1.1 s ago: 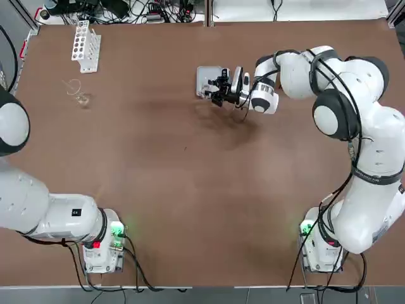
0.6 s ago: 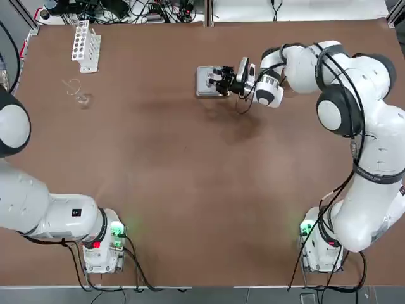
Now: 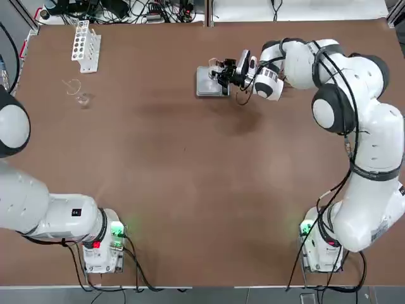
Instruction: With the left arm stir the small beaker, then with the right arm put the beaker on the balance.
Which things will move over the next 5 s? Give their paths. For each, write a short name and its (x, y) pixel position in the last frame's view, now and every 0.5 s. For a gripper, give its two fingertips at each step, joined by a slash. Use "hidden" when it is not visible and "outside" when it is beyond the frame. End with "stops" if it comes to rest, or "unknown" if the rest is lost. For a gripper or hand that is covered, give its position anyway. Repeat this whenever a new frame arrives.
right gripper: (212, 73)/(216, 63) (211, 75)/(215, 64) (211, 75)/(215, 65) (211, 75)/(216, 65) (212, 77)/(218, 63) (214, 79)/(220, 64) (218, 80)/(225, 64) (225, 74)/(231, 59) (231, 62)/(239, 48) (237, 47)/(246, 36) (243, 32)/(252, 21)

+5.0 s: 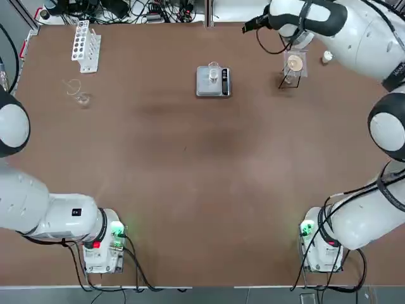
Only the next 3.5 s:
right gripper: (243, 32)/(252, 21) (256, 25)/(272, 25) (274, 23)/(292, 23) (292, 15)/(313, 16) outside outside outside (351, 3)/(378, 4)

